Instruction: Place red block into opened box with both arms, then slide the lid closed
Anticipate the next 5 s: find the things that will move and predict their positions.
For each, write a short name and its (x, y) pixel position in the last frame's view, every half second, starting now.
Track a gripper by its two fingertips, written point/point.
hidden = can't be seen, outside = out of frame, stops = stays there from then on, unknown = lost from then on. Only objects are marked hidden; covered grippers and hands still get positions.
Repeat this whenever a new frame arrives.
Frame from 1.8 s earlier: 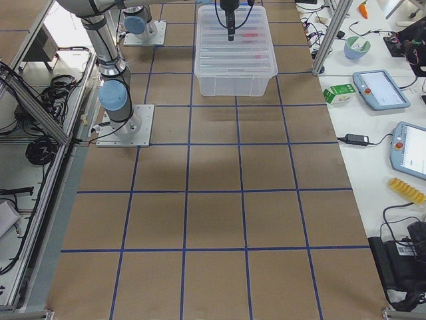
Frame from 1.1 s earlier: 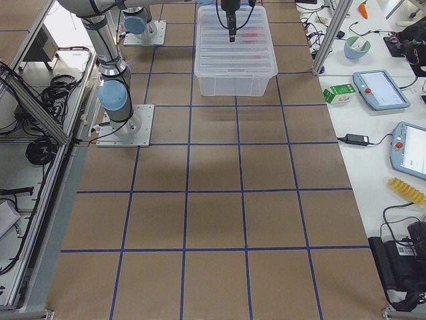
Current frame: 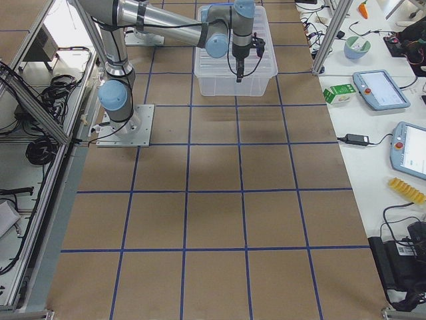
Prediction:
clear plastic box lid: (234, 40) (234, 42) (235, 46) (236, 56) (236, 59) (236, 63) stops
black robot gripper: (239, 82)/(239, 78) (240, 86)/(240, 82) (241, 93)/(241, 89) (244, 104)/(244, 99) (245, 99)/(245, 94) (247, 93)/(247, 88) (244, 82)/(244, 77) (235, 64)/(235, 60) (226, 46)/(226, 43) (225, 49)/(225, 45) (225, 52)/(225, 48)

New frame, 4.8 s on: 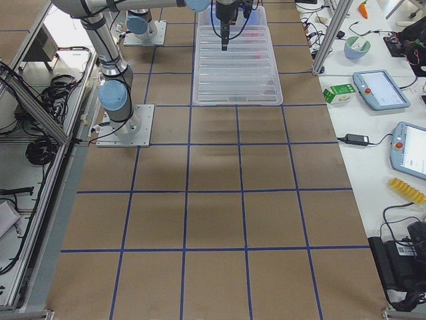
clear plastic box lid: (236, 65) (236, 65) (236, 65) (236, 65) (236, 65) (236, 65) (236, 65) (236, 55) (235, 45) (234, 39) (234, 39)
black robot gripper: (224, 51)/(224, 47) (226, 56)/(226, 52) (228, 61)/(228, 57) (230, 72)/(230, 68) (233, 99)/(233, 94) (235, 120)/(235, 115) (231, 125)/(231, 120) (232, 112)/(232, 107) (233, 98)/(233, 93) (234, 80)/(234, 75) (234, 56)/(234, 52)

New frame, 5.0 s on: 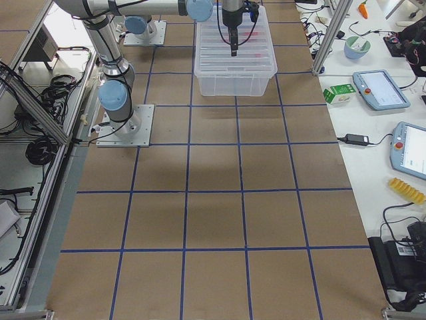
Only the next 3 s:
black robot gripper: (234, 56)/(234, 52) (232, 50)/(232, 47) (230, 45)/(230, 42) stops

